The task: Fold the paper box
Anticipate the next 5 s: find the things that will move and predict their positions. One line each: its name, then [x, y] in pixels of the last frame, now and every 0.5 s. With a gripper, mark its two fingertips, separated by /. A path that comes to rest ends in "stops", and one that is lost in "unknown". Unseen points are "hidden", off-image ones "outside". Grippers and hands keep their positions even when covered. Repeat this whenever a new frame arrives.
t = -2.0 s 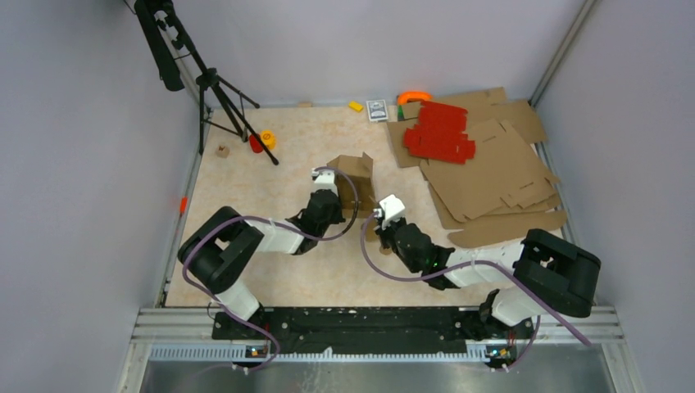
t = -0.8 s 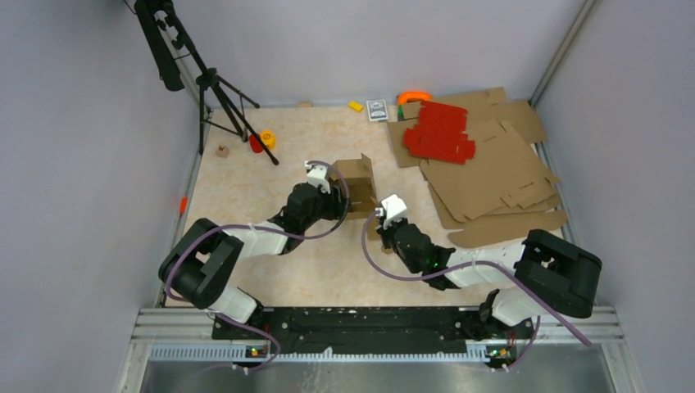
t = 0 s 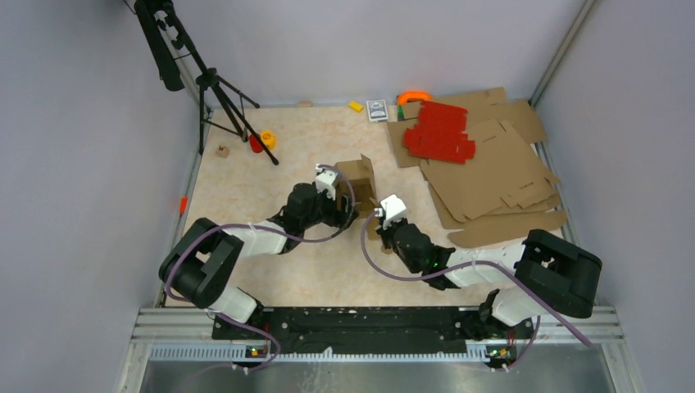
brown cardboard box: [359, 194] [359, 193] [359, 192] [361, 191] [365, 192] [369, 194] [372, 190] [375, 189] [382, 196] [391, 205] [393, 201]
robot's left gripper: [340, 205]/[358, 213] [343, 206]/[354, 210] [344, 199]/[354, 201] [346, 195]/[347, 195] [349, 198]/[350, 199] [349, 199]/[350, 199] [351, 201]/[351, 201] [354, 201]/[354, 201] [355, 207]/[355, 207] stops
robot's right gripper: [379, 218]/[379, 218] [378, 219]/[378, 219] [375, 219]/[375, 219] [373, 220]/[373, 220] [379, 231]/[393, 222] [385, 206]/[408, 195] [407, 210]/[435, 211] [417, 227]/[438, 232] [394, 218]/[420, 207] [421, 202]/[450, 196] [420, 219]/[439, 226]

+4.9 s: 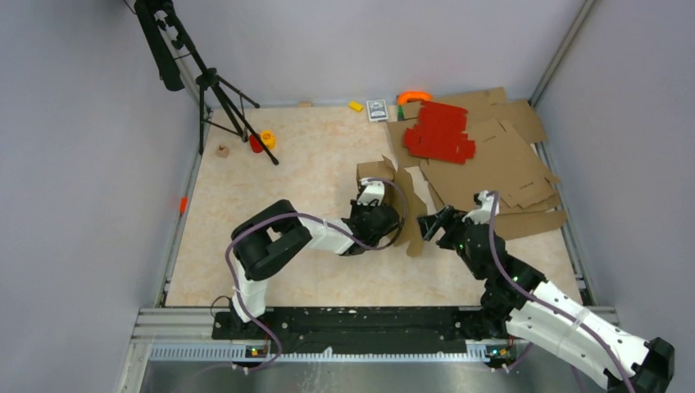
brown cardboard box: [393, 202] [394, 195] [395, 190] stops
robot's right gripper: [420, 216]/[442, 220] [412, 240]/[421, 249] [394, 240]/[402, 251] [403, 220]/[407, 231] [399, 217]/[402, 227] [405, 211]/[408, 222] [394, 236]/[394, 236] [382, 246]/[382, 246] [383, 233]/[383, 233] [395, 232]/[395, 232] [379, 255]/[379, 255]

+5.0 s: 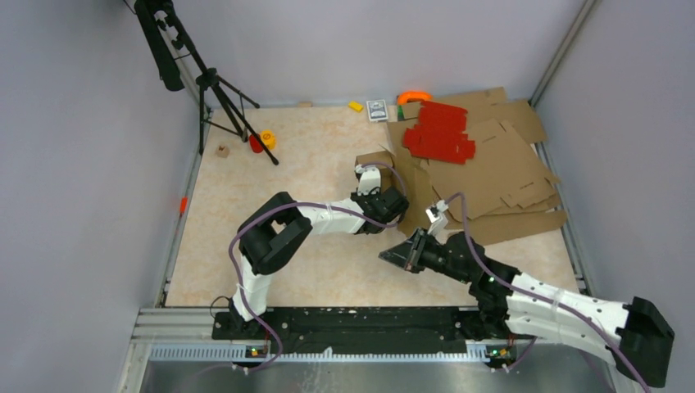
brown cardboard box: [400, 189] [399, 188] [401, 186] [404, 182] [404, 180] [404, 179] [401, 175] [398, 172] [395, 170] [392, 164] [388, 174]
robot's left gripper: [363, 208]/[363, 208] [362, 208]/[362, 208] [363, 208]/[363, 208] [363, 208]/[363, 208] [362, 208]/[362, 208] [363, 208]/[363, 208] [363, 208]/[363, 208] [363, 208]/[363, 208] [356, 211]/[370, 211] [358, 207]/[383, 214] [320, 184]/[345, 187]
robot's right gripper: [380, 253]/[380, 253] [375, 260]/[375, 260] [378, 241]/[379, 241] [386, 231]/[389, 234] [386, 217]/[390, 222] [387, 213]/[390, 218] [385, 211]/[386, 212] [386, 210]/[386, 210] [388, 209]/[388, 209] [394, 203]/[394, 203] [410, 210]/[410, 210]

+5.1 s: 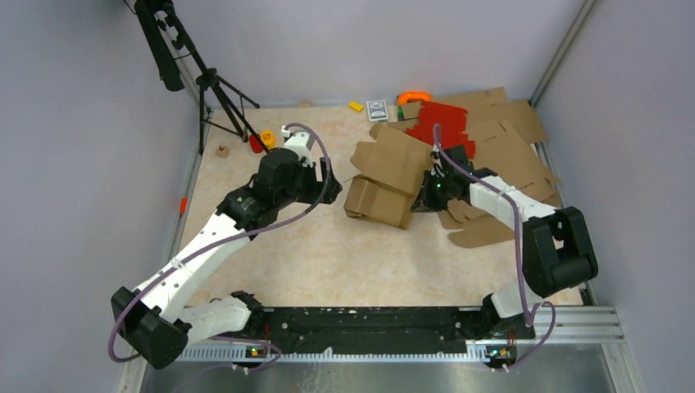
brown cardboard box: [388, 177] [385, 192] [380, 202] [378, 209] [381, 208] [382, 208] [383, 202] [391, 197] [389, 198] [378, 202] [373, 201]
robot's left gripper: [316, 185]/[341, 187] [322, 227]/[344, 227] [320, 212]/[342, 210] [342, 214]/[353, 213] [350, 213]/[351, 213] [347, 214]/[354, 214] [336, 215]/[363, 218] [352, 215]/[382, 222] [343, 224]/[372, 230] [340, 227]/[369, 231] [312, 231]/[336, 226]
robot's right gripper: [412, 210]/[412, 210] [418, 218]/[418, 218] [415, 220]/[415, 220] [414, 221]/[416, 221] [418, 232]/[423, 230] [422, 226]/[422, 226] [420, 225]/[420, 225] [418, 227]/[418, 227] [416, 233]/[416, 233] [411, 234]/[411, 234] [404, 230]/[404, 230]

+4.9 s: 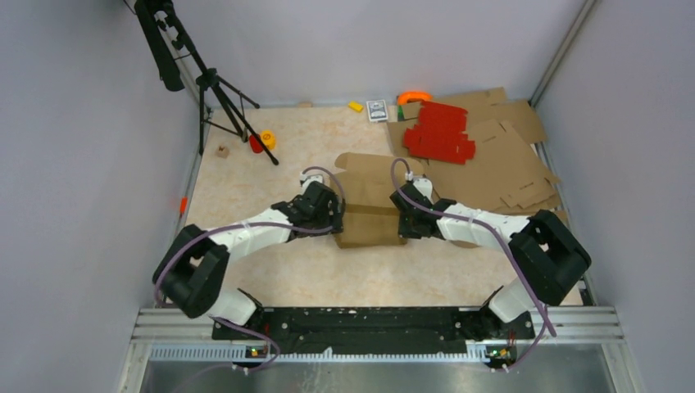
robot's left gripper: [314, 230]/[338, 226] [288, 227]/[310, 214] [314, 211]/[344, 210] [332, 212]/[362, 219] [320, 214]/[337, 220] [304, 222]/[319, 220] [317, 216]/[335, 212] [324, 209]/[333, 206] [338, 199]/[338, 199] [349, 212]/[349, 212] [337, 210]/[341, 210]

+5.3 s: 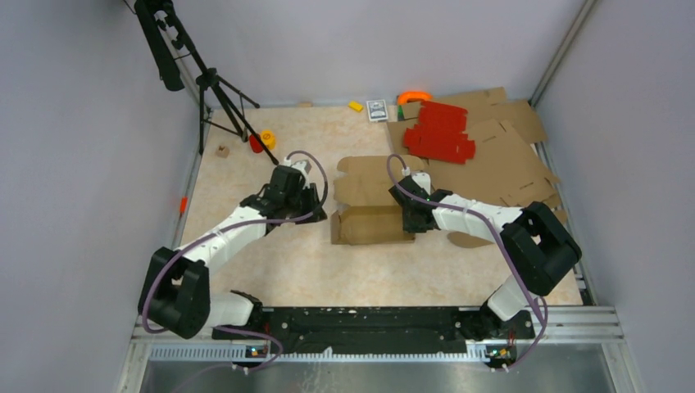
robot's left gripper: [318, 218]/[326, 217] [327, 235]/[344, 229] [330, 235]/[344, 229] [324, 227]/[342, 226] [326, 230]/[326, 230] [337, 223]/[337, 223] [340, 227]/[352, 227] [349, 225]/[357, 225] [343, 223]/[353, 223] [332, 227]/[348, 229] [326, 218]/[337, 217]

